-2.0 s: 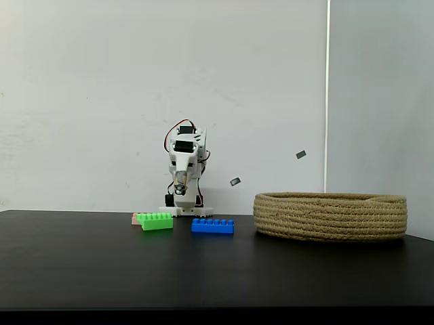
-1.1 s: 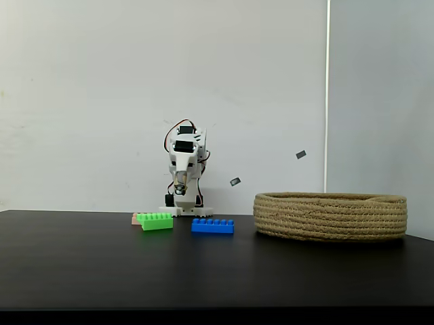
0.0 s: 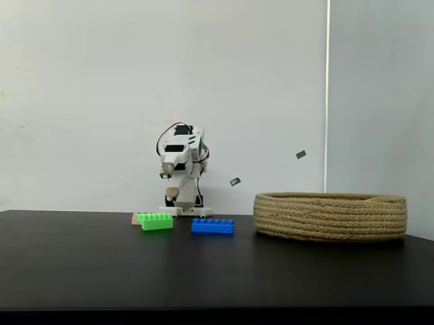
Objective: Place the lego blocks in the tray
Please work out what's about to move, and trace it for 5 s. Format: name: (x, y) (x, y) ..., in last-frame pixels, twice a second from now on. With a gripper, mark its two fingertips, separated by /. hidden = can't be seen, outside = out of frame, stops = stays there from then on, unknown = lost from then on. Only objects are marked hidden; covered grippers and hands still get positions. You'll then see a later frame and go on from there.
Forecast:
pink lego block: (145, 219) (145, 219) (145, 219) (145, 219) (145, 219) (149, 206) (159, 174) hidden hidden hidden hidden
gripper: (171, 190)/(166, 168) (169, 211)/(157, 193) (162, 214)/(140, 194) (155, 221)/(139, 209) (152, 231)/(141, 225) (151, 234)/(150, 233) (188, 142)/(187, 134) (280, 144)/(280, 136) (287, 167)/(285, 121) (218, 188)/(199, 164) (205, 217)/(189, 201)

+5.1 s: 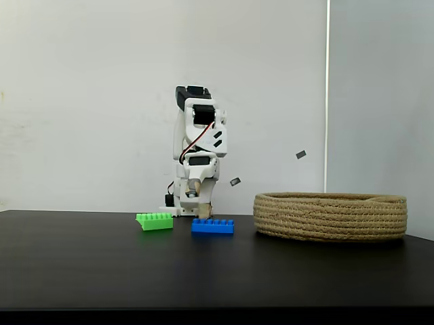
blue lego block: (213, 226) (213, 226) (212, 216) (241, 212) (277, 211) hidden hidden hidden hidden hidden hidden
green lego block: (155, 221) (155, 221) (155, 221) (155, 221) (155, 221) (155, 221) (155, 221) (155, 221) (151, 221) (145, 221) (170, 204)
gripper: (203, 223)/(188, 209) (198, 232)/(182, 221) (203, 234)/(201, 233) (278, 156)/(277, 151) (292, 178)/(295, 160) (217, 165)/(233, 139) (144, 197)/(172, 194) (146, 223)/(175, 231) (152, 233)/(179, 243) (151, 240)/(160, 242) (160, 231)/(165, 233)

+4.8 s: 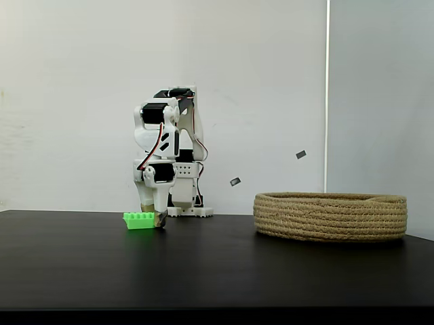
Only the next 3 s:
green lego block: (142, 221) (213, 180) (281, 165) hidden hidden hidden hidden
gripper: (151, 239)/(157, 241) (206, 192)/(211, 192) (289, 172)/(293, 162) (260, 183)/(268, 168) (194, 200)/(194, 200) (184, 202)/(184, 202) (182, 198)/(182, 198)

